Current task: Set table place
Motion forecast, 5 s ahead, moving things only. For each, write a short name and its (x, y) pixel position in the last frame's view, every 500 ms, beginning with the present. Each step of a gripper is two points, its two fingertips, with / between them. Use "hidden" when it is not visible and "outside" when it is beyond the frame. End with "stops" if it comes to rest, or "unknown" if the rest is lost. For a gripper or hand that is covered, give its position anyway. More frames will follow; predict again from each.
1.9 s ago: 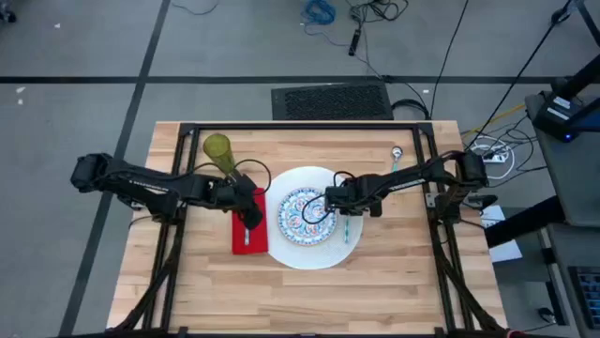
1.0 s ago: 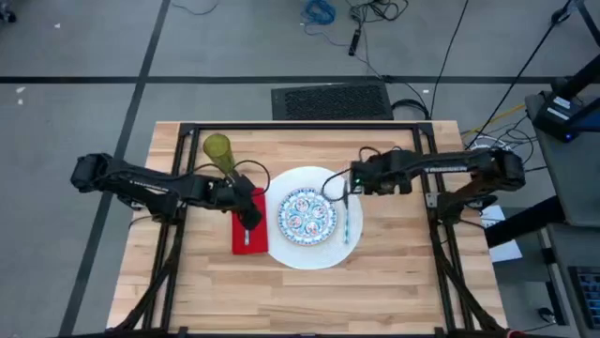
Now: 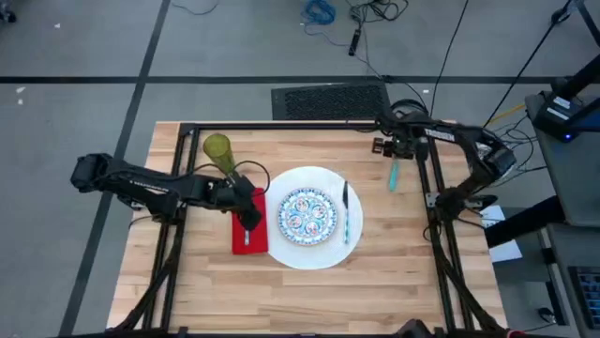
spoon with turquoise handle: (395, 169) (386, 167) (377, 164) (346, 159) (325, 163) (323, 171) (326, 180) (328, 186) (328, 181) (329, 174) (329, 166)
left gripper: (251, 210)/(255, 199) (252, 210)/(256, 198) (254, 209)/(257, 197) (275, 192)/(275, 183) (295, 175)/(294, 165) (314, 181)/(313, 167) (328, 195)/(327, 178) (333, 203)/(337, 189) (335, 198)/(340, 188) (336, 187)/(339, 180) (337, 177)/(337, 172)
right gripper: (389, 158)/(401, 159) (382, 156)/(391, 156) (375, 154)/(380, 154) (344, 148)/(346, 146) (323, 154)/(323, 150) (321, 164)/(321, 160) (323, 174)/(323, 170) (325, 178)/(325, 175) (331, 177)/(331, 172) (341, 175)/(339, 167) (351, 173)/(348, 162)

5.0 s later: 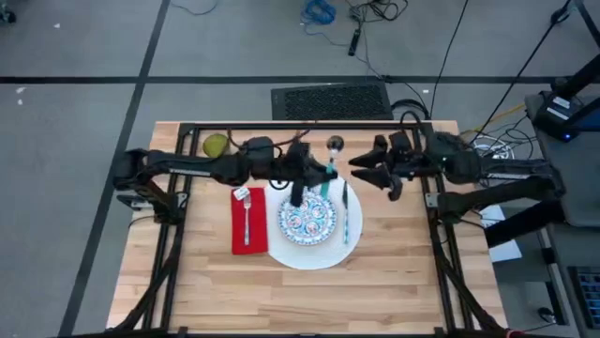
spoon with turquoise handle: (329, 166) (322, 162) (315, 157) (307, 153) (312, 160) (313, 160) (314, 160) (316, 160) (318, 159) (324, 159) (338, 177)
left gripper: (337, 177)/(337, 172) (328, 169)/(327, 164) (318, 161)/(317, 157) (308, 154)/(307, 149) (313, 161)/(311, 157) (315, 163)/(312, 158) (316, 162)/(313, 157) (317, 161)/(314, 158) (318, 161)/(315, 158) (322, 174)/(314, 162) (312, 171)/(304, 160)
right gripper: (351, 173)/(348, 162) (337, 167)/(337, 157) (323, 161)/(327, 152) (308, 155)/(316, 146) (315, 156)/(323, 147) (316, 155)/(323, 146) (315, 156)/(322, 147) (316, 155)/(321, 149) (315, 153)/(318, 150) (318, 151)/(321, 147) (333, 169)/(337, 166)

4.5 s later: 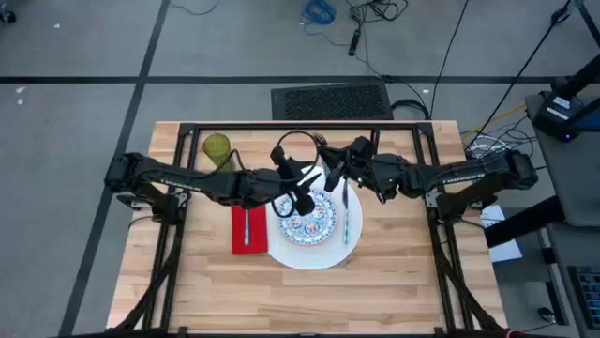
spoon with turquoise handle: (324, 159) (338, 177) (352, 196) (363, 211) (358, 214) stops
left gripper: (322, 174)/(314, 162) (312, 171)/(304, 160) (303, 168)/(295, 157) (295, 166)/(287, 155) (294, 167)/(286, 155) (293, 168)/(285, 155) (293, 168)/(285, 155) (293, 168)/(285, 155) (294, 170)/(286, 156) (288, 165)/(279, 152) (268, 153)/(256, 143)
right gripper: (318, 151)/(321, 147) (333, 169)/(337, 166) (349, 187)/(353, 184) (360, 201)/(365, 199) (356, 204)/(360, 202) (353, 206)/(358, 204) (353, 207)/(359, 205) (352, 205)/(362, 204) (351, 197)/(359, 193) (345, 186)/(349, 179) (338, 186)/(341, 181)

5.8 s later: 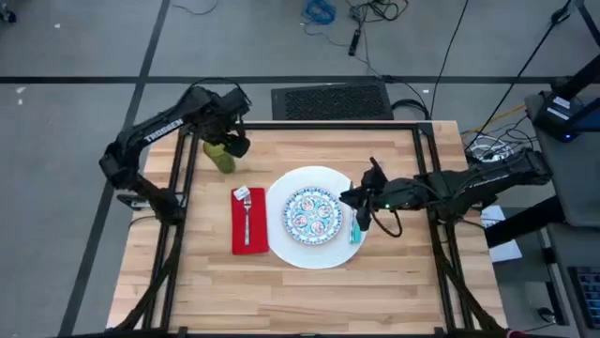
green drinking glass: (219, 153) (219, 153) (215, 151) (247, 146) (269, 156) (292, 165) (310, 169) (306, 157) hidden hidden hidden
left gripper: (230, 150)/(214, 139) (228, 158)/(209, 146) (224, 156)/(208, 145) (256, 153)/(240, 141) (278, 159)/(262, 151) (299, 165)/(284, 160) (316, 168)/(300, 166) (313, 159)/(296, 156) (296, 148)/(278, 148) (293, 149)/(275, 149) (291, 148)/(270, 148)

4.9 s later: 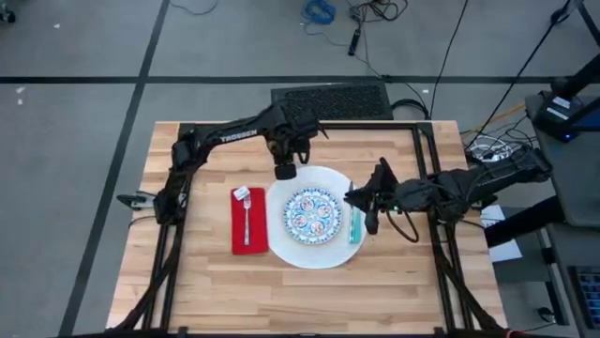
green drinking glass: hidden hidden hidden (278, 146) (278, 146) (279, 146) (285, 146) (298, 144) (332, 146) (353, 148) (352, 153)
left gripper: (291, 148)/(271, 148) (292, 146)/(267, 146) (287, 141)/(264, 139) (255, 158)/(236, 154) (240, 184)/(227, 176) (243, 201)/(235, 190) (247, 201)/(241, 189) (250, 196)/(247, 184) (255, 183)/(253, 171) (258, 176)/(256, 163) (258, 176)/(256, 163)
right gripper: (343, 199)/(345, 193) (343, 198)/(345, 192) (342, 195)/(344, 189) (317, 179)/(319, 167) (294, 164)/(295, 149) (282, 155)/(283, 137) (284, 154)/(287, 137) (296, 151)/(300, 136) (328, 154)/(336, 140) (348, 155)/(358, 143) (347, 160)/(358, 148)

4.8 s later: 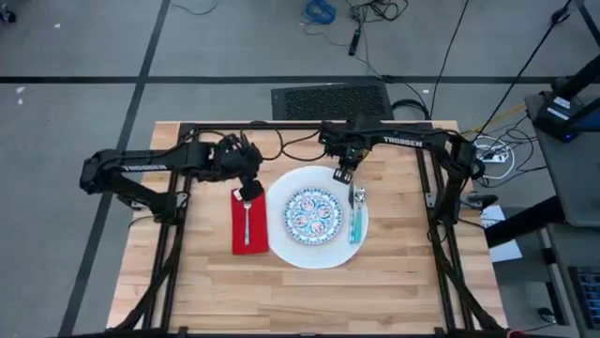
green drinking glass: (353, 147) (350, 161) (344, 170) stops
left gripper: (258, 176)/(256, 163) (258, 176)/(256, 163) (261, 175)/(259, 162) (261, 175)/(259, 162) (261, 175)/(259, 162) (274, 176)/(271, 167) (263, 182)/(261, 173) (259, 190)/(258, 183) (250, 192)/(249, 185) (237, 191)/(236, 182) (235, 193)/(234, 184)
right gripper: (349, 155)/(359, 143) (344, 167)/(355, 155) (337, 176)/(351, 164) (336, 175)/(352, 163) (334, 175)/(352, 162) (336, 168)/(349, 152) (352, 189)/(356, 183) (357, 207)/(359, 205) (362, 210)/(363, 207) (371, 206)/(372, 203) (380, 212)/(381, 209)

